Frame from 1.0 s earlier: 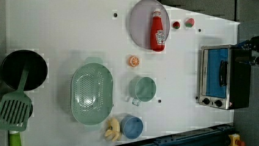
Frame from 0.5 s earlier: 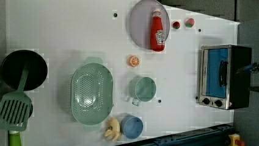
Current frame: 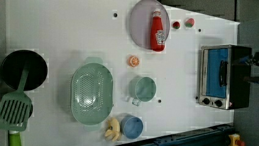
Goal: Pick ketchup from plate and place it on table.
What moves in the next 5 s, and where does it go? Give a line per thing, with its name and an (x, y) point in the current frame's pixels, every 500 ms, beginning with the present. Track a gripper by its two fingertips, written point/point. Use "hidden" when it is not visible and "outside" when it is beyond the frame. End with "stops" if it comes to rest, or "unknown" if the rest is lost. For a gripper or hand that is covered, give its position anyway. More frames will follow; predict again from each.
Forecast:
red ketchup bottle: (157, 32) (157, 32) (157, 32) (157, 32) (157, 32) (157, 31) (156, 30) (155, 28) (169, 29) (215, 28) (205, 54)
robot gripper: (232, 63)/(244, 79) (211, 56)/(224, 69) (190, 50)/(204, 59) (170, 44)/(184, 49) (161, 37)/(174, 41) (153, 38)/(165, 41) (148, 39)/(160, 41) (148, 38)/(159, 40) (162, 39)/(171, 41) (203, 39)/(214, 42) (194, 64)/(205, 66)

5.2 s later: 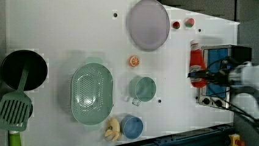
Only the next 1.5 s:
red ketchup bottle: (197, 66) (175, 74) (169, 72) (165, 72)
robot gripper: (188, 75)/(197, 77) (167, 81)/(177, 83) (171, 78)/(182, 83) (172, 75)/(185, 83)

